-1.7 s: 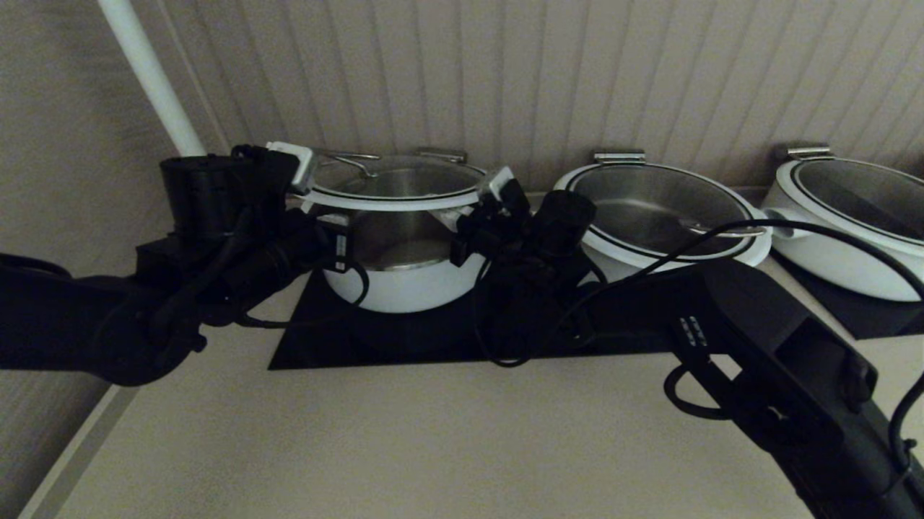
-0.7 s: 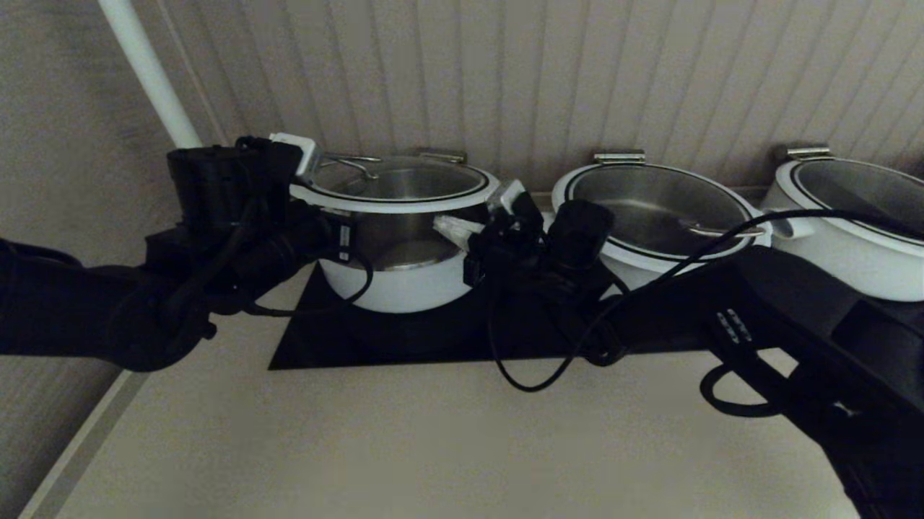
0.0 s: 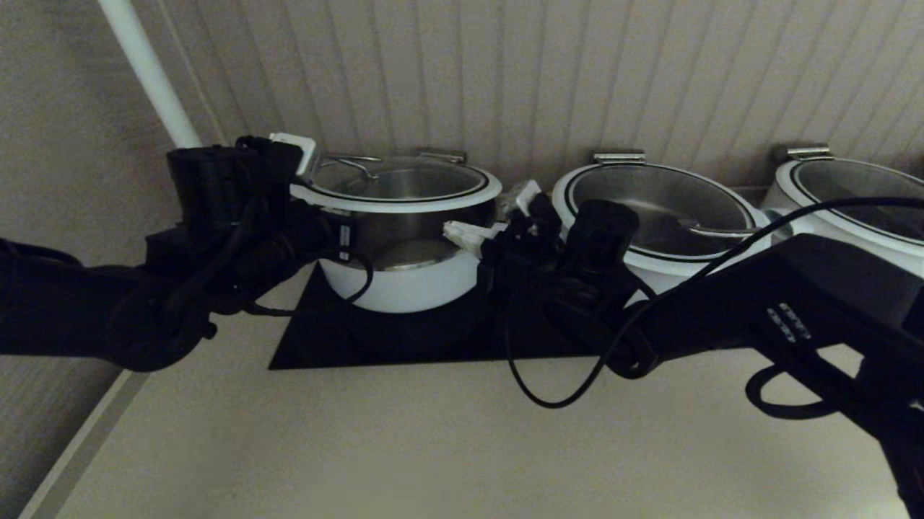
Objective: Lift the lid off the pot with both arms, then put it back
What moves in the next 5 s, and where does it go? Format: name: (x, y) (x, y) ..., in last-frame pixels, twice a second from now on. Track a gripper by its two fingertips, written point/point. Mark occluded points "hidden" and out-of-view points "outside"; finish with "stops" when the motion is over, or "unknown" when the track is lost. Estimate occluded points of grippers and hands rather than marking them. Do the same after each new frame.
robot's right gripper: (442, 223)/(443, 222) (449, 230)/(450, 228) (460, 240)/(462, 238) (476, 252)/(478, 250) (501, 264)/(503, 262) (540, 261)/(541, 259) (592, 243)/(594, 241) (618, 240)/(620, 239) (657, 273)/(659, 271) (694, 347)/(696, 345) (785, 360)/(788, 360)

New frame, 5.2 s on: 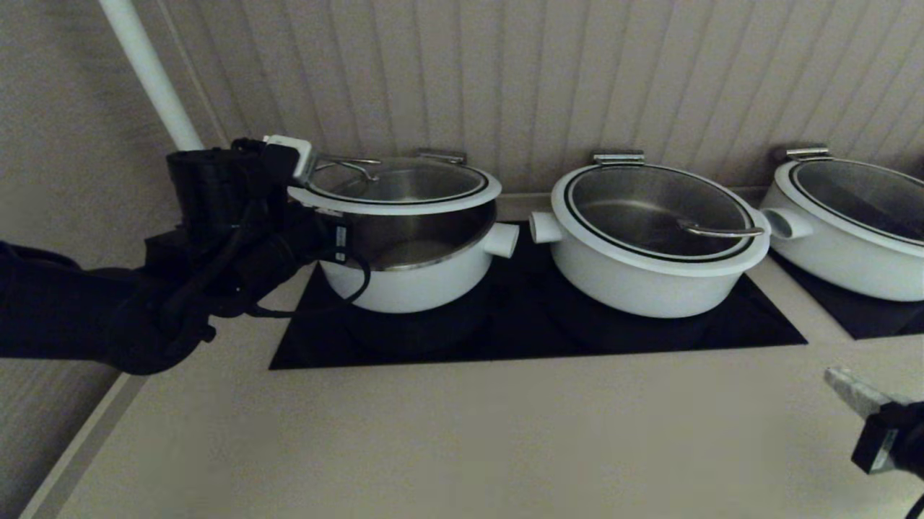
glass pot lid with white rim: (396, 185) (396, 185) (396, 185) (394, 183) (393, 179) (393, 168) (394, 154) (395, 143) (396, 132) (399, 120) (401, 106)
robot's left gripper: (340, 210)/(342, 210) (340, 210)/(342, 211) (337, 210)/(340, 211) (335, 206)/(338, 207) (333, 197)/(335, 198) (330, 178)/(332, 178) (329, 151)/(332, 151) (336, 130)/(338, 130) (335, 102)/(337, 102) (335, 80)/(338, 81) (338, 49)/(341, 49)
robot's right gripper: (822, 365)/(826, 365) (868, 422)/(872, 421) outside outside outside stops

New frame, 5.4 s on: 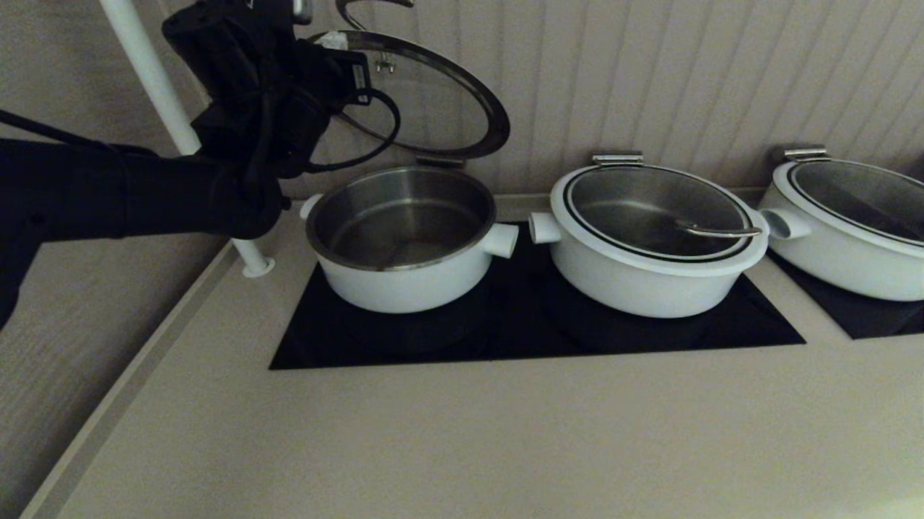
glass pot lid with white rim: (403, 95) (402, 98) (401, 100) (400, 102) (400, 103) (400, 104) (400, 104) (401, 106) (401, 110) (400, 115) (399, 121)
robot's left gripper: (339, 31)/(342, 31) (340, 15)/(343, 15) (337, 14)/(339, 14) (309, 13)/(312, 13) outside/(321, 0) (335, 11)/(337, 12) (343, 26)/(345, 27) (347, 35)/(349, 36) (347, 46)/(349, 47) (343, 47)/(346, 48) (340, 55)/(342, 56)

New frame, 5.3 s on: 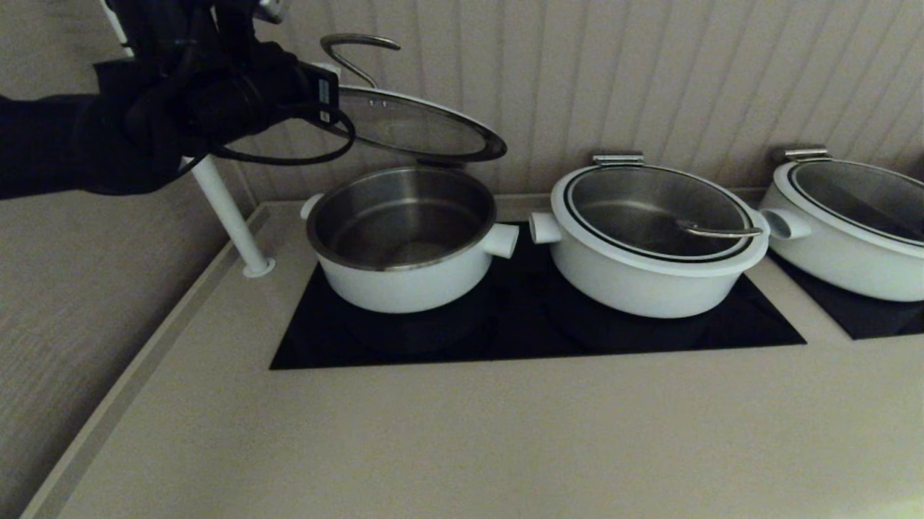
glass pot lid with white rim: (399, 124) (396, 130) (396, 139) (396, 145) (396, 154) (396, 162) (395, 169) (396, 187) (397, 199) (398, 201) (399, 207)
robot's left gripper: (337, 68)/(339, 68) (334, 81)/(337, 81) (332, 98)/(335, 99) (332, 108)/(335, 109) (334, 127)/(336, 127) (334, 149)/(337, 150) (333, 162)/(335, 163) (334, 190)/(336, 191) (336, 204)/(338, 204) (338, 213)/(341, 213) (342, 230)/(344, 231)

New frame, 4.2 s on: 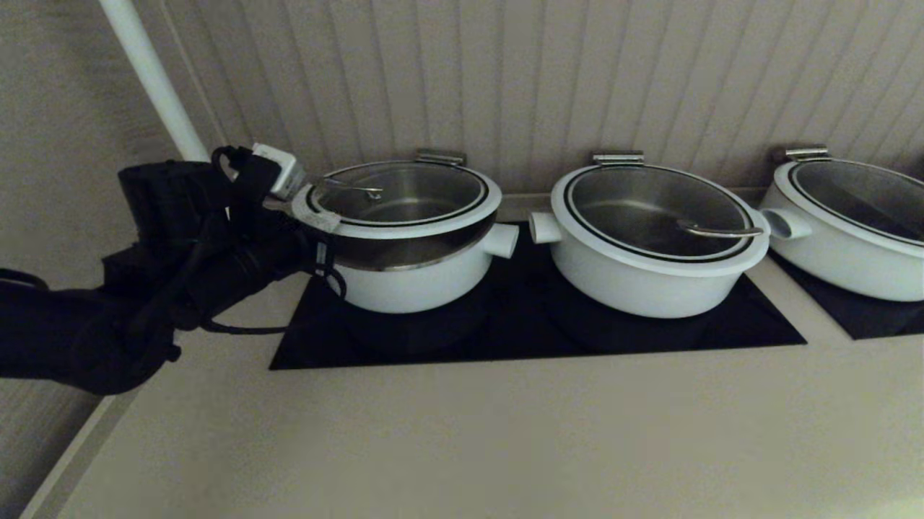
glass pot lid with white rim: (397, 199) (398, 202) (400, 210) (400, 214) stops
robot's left gripper: (337, 215)/(339, 216) (339, 220)/(341, 221) (342, 237)/(344, 238) (342, 246)/(344, 247) (344, 254)/(346, 255) (344, 261)/(346, 262) (337, 264)/(339, 264) (324, 266)/(326, 266) (290, 253)/(293, 254) (230, 287)/(233, 288) (149, 350)/(152, 351)

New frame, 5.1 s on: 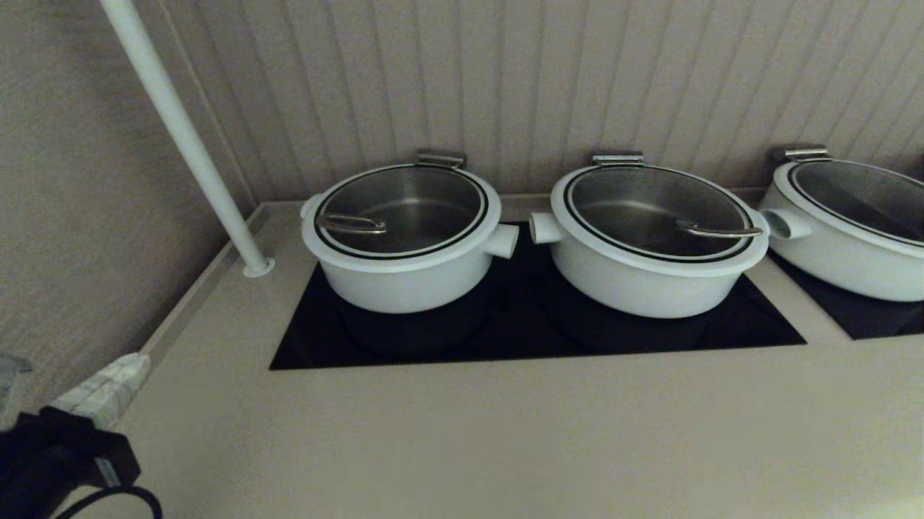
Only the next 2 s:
robot's left gripper: (140, 357)/(144, 358) (84, 457)/(89, 458) outside outside outside

